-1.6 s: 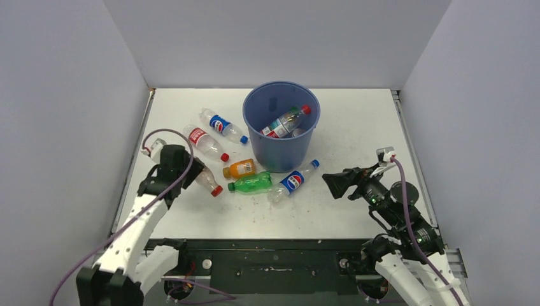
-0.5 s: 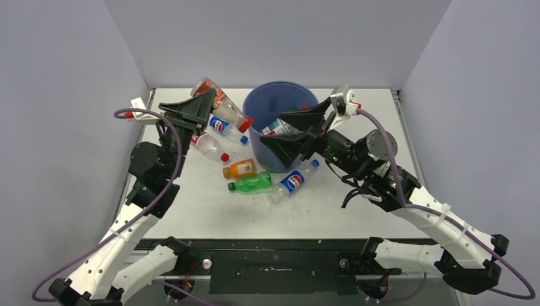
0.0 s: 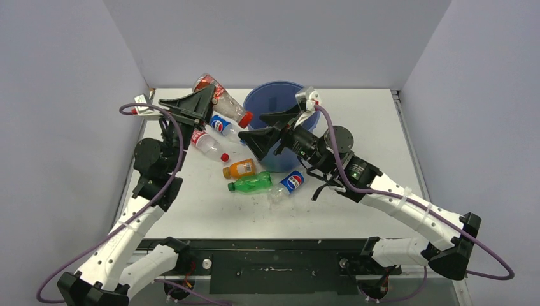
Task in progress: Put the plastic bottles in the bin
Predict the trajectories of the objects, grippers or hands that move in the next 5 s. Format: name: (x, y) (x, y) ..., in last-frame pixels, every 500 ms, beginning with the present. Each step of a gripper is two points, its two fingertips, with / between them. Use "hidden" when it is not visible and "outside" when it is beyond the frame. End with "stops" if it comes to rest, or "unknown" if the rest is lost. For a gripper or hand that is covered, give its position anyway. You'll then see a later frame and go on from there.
clear bottle with red-orange label and red cap: (222, 100) (251, 104) (280, 108) (294, 121) (285, 149) (279, 171) (284, 176) (286, 177) (286, 174) (291, 167) (297, 122)
robot's left gripper: (215, 91)/(212, 85) (219, 95)/(216, 90) (219, 108)/(224, 101) (203, 112)/(227, 145) (250, 143)/(257, 182) (271, 148)/(270, 180) (275, 155)/(277, 174) (288, 178)/(295, 196) (289, 178)/(295, 194) (278, 168)/(292, 196) (172, 130)/(207, 134)
robot's right gripper: (240, 132)/(260, 115) (238, 126)/(251, 116) (251, 132)/(260, 125) (312, 145)/(321, 137) (295, 178)/(303, 169) (292, 183)/(299, 173) (292, 188)/(307, 163) (325, 160)/(337, 135) (277, 161)/(292, 139) (279, 154)/(286, 145) (305, 104)/(318, 99)

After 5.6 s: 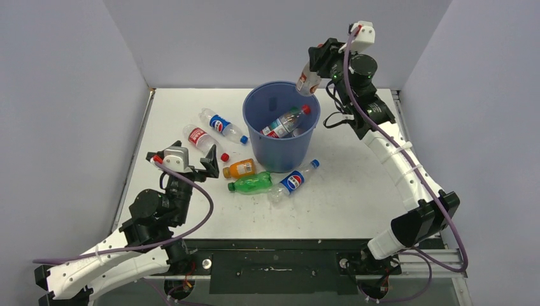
clear bottle with red-orange label and red cap: (311, 74) (287, 108) (270, 132) stops
Pepsi bottle with blue cap: (293, 182) (293, 182) (293, 182) (293, 182) (293, 182) (293, 182) (292, 182) (293, 184) (300, 193) (311, 189) (316, 185)
robot's left gripper: (182, 140)/(215, 144) (189, 141)/(222, 147) (191, 142)/(224, 148) (204, 143)/(235, 153) (239, 157)/(260, 181) (247, 165)/(264, 191) (248, 166)/(265, 192) (249, 167)/(266, 193) (250, 167)/(267, 194) (251, 166)/(268, 193) (242, 161)/(261, 190)
robot's right gripper: (312, 49)/(324, 50) (288, 79)/(298, 78) (263, 95)/(286, 90) (315, 112)/(340, 111) (321, 164)/(341, 172) (303, 172)/(317, 184) (297, 168)/(308, 182) (296, 168)/(305, 179) (304, 180)/(312, 187) (316, 180)/(325, 181) (319, 175)/(326, 166)

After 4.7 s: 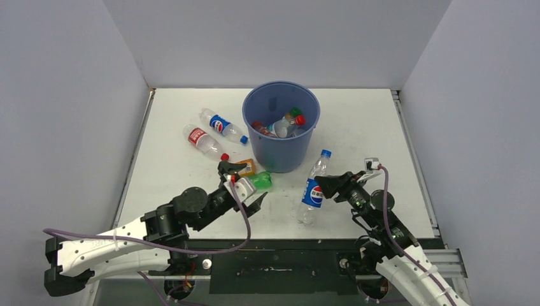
Pepsi bottle with blue cap: (315, 188) (314, 185) (306, 189) (297, 193) (283, 185) (268, 175) (259, 171) (256, 170) (258, 170) (266, 149) (296, 98)
robot's left gripper: (247, 164)/(267, 191) (248, 167)/(263, 198) (284, 188)/(290, 220) (294, 191)/(297, 221) (300, 203)/(301, 220) (283, 199)/(285, 208) (252, 168)/(258, 177) (248, 171)/(254, 180) (252, 173)/(259, 181) (244, 165)/(263, 192) (220, 156)/(246, 179)
robot's right gripper: (316, 177)/(325, 176) (318, 176)/(322, 165) (305, 184)/(301, 171) (302, 187)/(301, 172) (299, 186)/(298, 172) (302, 187)/(307, 162) (296, 148)/(311, 124) (268, 147)/(284, 129) (259, 152)/(269, 142) (265, 147)/(272, 141) (308, 67)/(321, 65)

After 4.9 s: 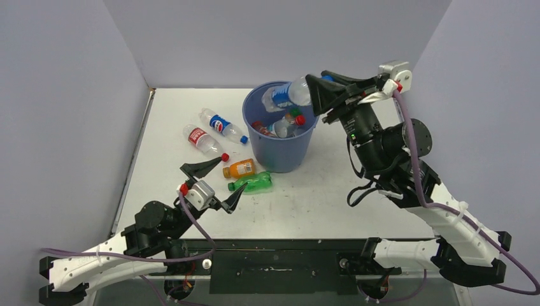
clear bottle with red-orange label and red cap: (269, 133) (270, 134) (260, 139) (258, 140) (257, 139) stops
Pepsi bottle with blue cap: (295, 93) (300, 117) (290, 123) (296, 117) (292, 121) (288, 124) (290, 114) (286, 133) stops
water bottle with blue-white label and red cap: (284, 128) (284, 134) (272, 139) stops
brownish bottle with green cap: (286, 122) (284, 120) (277, 121) (277, 123) (276, 123) stops
robot's right gripper: (306, 74)/(318, 71) (299, 87)/(310, 86) (288, 104)/(297, 103) (299, 91)/(309, 90) (288, 103)/(297, 101) (283, 106)/(292, 103) (290, 95)/(300, 93) (276, 111)/(300, 105) (307, 97)/(336, 95) (311, 104)/(335, 108) (305, 109)/(319, 111)

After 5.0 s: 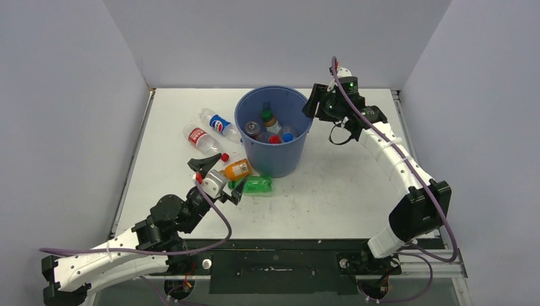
clear bottle with red-orange label and red cap: (257, 135) (259, 144) (273, 141) (312, 117) (329, 108) (334, 104) (333, 99) (330, 94) stops
Pepsi bottle with blue cap: (286, 134) (288, 140) (301, 136) (335, 121) (345, 118) (349, 114) (348, 106) (347, 100) stops
blue bin: (273, 130) (276, 134) (290, 129) (331, 114) (349, 111) (354, 107) (353, 101) (350, 96) stops
water bottle with blue-white label and red cap: (271, 140) (273, 145) (286, 140) (321, 122) (336, 116) (340, 112) (339, 105) (338, 100) stops
brownish bottle with green cap: (272, 123) (273, 128) (289, 123) (334, 108) (351, 107) (357, 103) (354, 97) (351, 91) stops
robot's right gripper: (304, 110)/(319, 112) (308, 112)/(310, 112) (322, 108)/(325, 108) (366, 104)/(369, 106) (386, 112)/(388, 114) (390, 105)/(391, 108) (386, 97)/(387, 99) (383, 86)/(385, 90) (376, 70)/(388, 88) (368, 55)/(385, 75) (291, 120)/(310, 117)

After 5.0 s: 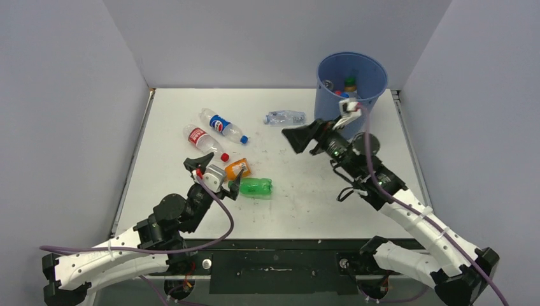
green bottle: (251, 187) (251, 187) (251, 187) (251, 187) (251, 188) (256, 191) (272, 165) (281, 157) (273, 160) (259, 167) (260, 170)
robot's left gripper: (215, 153)/(243, 169) (217, 152)/(245, 168) (222, 153)/(249, 170) (215, 152)/(243, 167) (216, 153)/(244, 168) (218, 154)/(245, 169) (229, 157)/(253, 178) (255, 166)/(267, 192) (262, 173)/(269, 201) (263, 170)/(271, 196) (265, 178)/(270, 193)
robot's right gripper: (283, 131)/(303, 126) (273, 184)/(292, 177) (254, 172)/(272, 159) (244, 195)/(258, 176) (249, 196)/(262, 178) (256, 197)/(266, 185) (269, 176)/(281, 168) (277, 164)/(282, 156) (270, 170)/(271, 161) (258, 178)/(258, 167) (257, 182)/(258, 169)

